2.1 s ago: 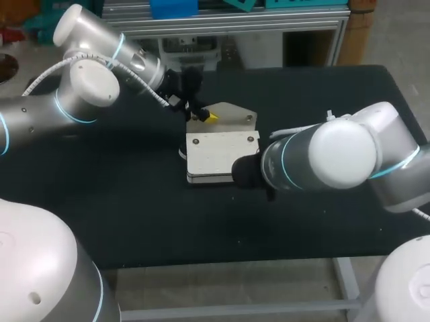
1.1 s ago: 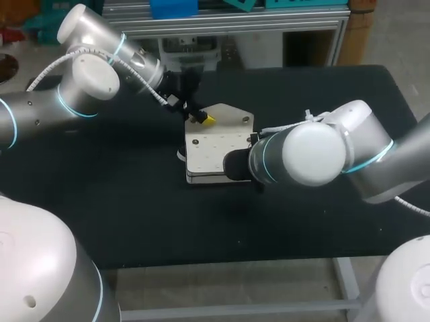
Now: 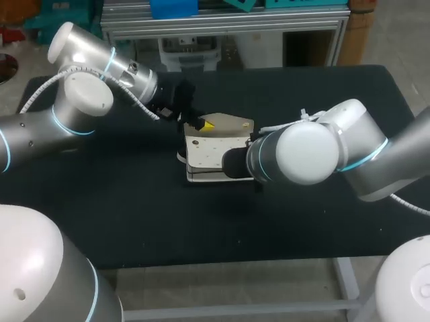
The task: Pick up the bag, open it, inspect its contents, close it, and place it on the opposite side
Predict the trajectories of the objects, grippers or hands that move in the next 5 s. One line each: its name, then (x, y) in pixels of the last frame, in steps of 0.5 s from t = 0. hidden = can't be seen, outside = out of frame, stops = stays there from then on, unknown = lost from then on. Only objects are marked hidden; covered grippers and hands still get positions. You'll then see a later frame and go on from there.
white flap handbag: (220, 150) (220, 158) (220, 156) (220, 156) (220, 158) stops
robot's left gripper: (209, 124) (212, 137) (209, 134) (208, 127) (210, 139) (212, 152) (210, 142) (211, 154) (211, 147) (208, 141) (200, 132)

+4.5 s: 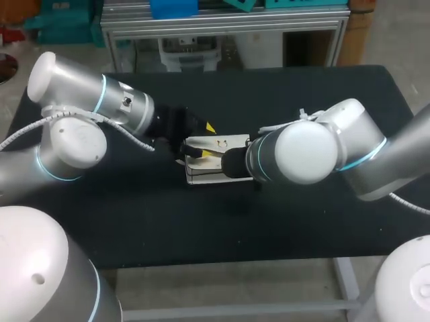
robot's left gripper: (208, 141) (200, 132) (194, 126) (196, 125) (199, 128) (204, 129) (205, 128) (205, 126) (208, 130) (212, 150) (214, 146)
robot's right gripper: (246, 161) (243, 160) (249, 148) (248, 147) (249, 152) (249, 157) (247, 159) stops

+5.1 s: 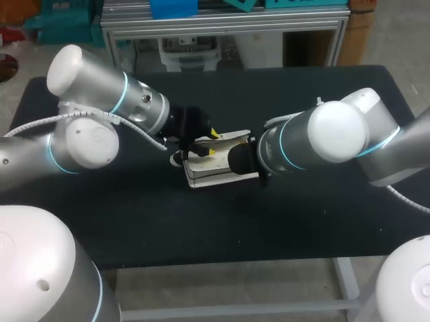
robot's left gripper: (213, 143) (207, 138) (213, 158) (210, 146) (200, 134) (200, 132) (198, 126) (186, 118) (183, 118) (186, 115) (179, 117)
robot's right gripper: (246, 160) (245, 160) (245, 161) (245, 160) (245, 160) (244, 161) (250, 149) (260, 124) (263, 118) (262, 108) (261, 94)

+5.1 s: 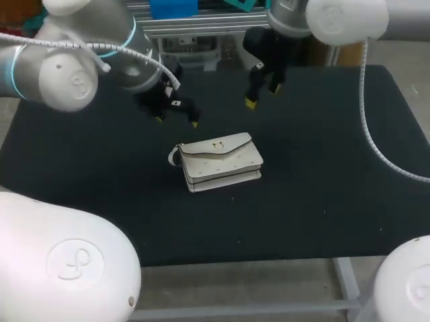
robot's left gripper: (178, 117) (180, 125) (179, 132) (181, 141) (179, 145) (184, 146) (185, 149) (186, 152) (191, 148) stops
robot's right gripper: (263, 95) (272, 95) (276, 102) (276, 113) (261, 123) (254, 132) (247, 138) (245, 145) (250, 145) (252, 143) (252, 150)

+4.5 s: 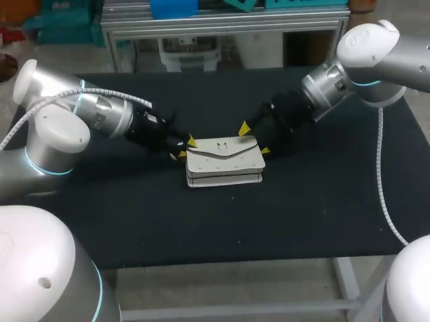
robot's left gripper: (189, 147) (189, 150) (192, 150) (190, 153) (191, 154) (192, 153) (192, 160) (192, 164) (192, 159) stops
robot's right gripper: (252, 143) (252, 150) (253, 148) (252, 150) (253, 153) (258, 140) (270, 143) (281, 144) (280, 143) (274, 142) (283, 143)

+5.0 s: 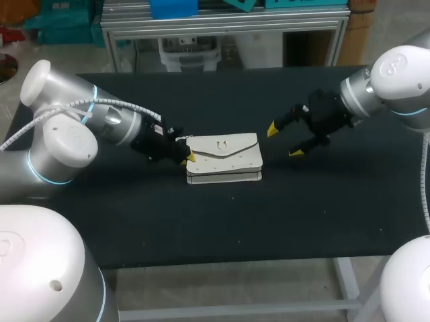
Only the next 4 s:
white flap handbag: (224, 158) (209, 153) (195, 148) (167, 127) (145, 108) (118, 101) (98, 99) (92, 100) (86, 101)
robot's left gripper: (190, 158) (170, 147) (159, 139) (137, 121) (113, 100) (87, 90) (62, 92) (52, 99) (49, 100)
robot's right gripper: (283, 143) (302, 135) (308, 133) (329, 125) (341, 120) (341, 116) (339, 112) (333, 110) (332, 110)

